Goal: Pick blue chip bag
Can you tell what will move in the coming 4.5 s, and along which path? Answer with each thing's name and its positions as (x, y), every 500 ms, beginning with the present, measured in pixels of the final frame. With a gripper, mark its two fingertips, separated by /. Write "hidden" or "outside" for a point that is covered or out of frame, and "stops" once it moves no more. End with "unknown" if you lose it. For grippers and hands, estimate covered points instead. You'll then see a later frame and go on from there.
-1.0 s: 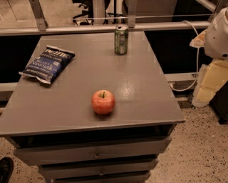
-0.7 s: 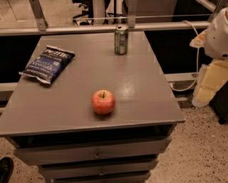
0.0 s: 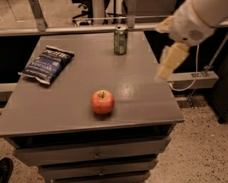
blue chip bag: (48, 64) (48, 64) (48, 64) (48, 64) (48, 64) (48, 64) (47, 64) (46, 63) (43, 61) (53, 48)
robot gripper: (158, 80)/(156, 29) (145, 75)/(142, 25) (133, 71)/(131, 23) (107, 67)/(110, 26) (83, 63)/(90, 30) (68, 65)/(76, 35) (57, 67)/(65, 44) (53, 67)/(59, 52) (53, 65)/(56, 56) (62, 48)/(65, 41)

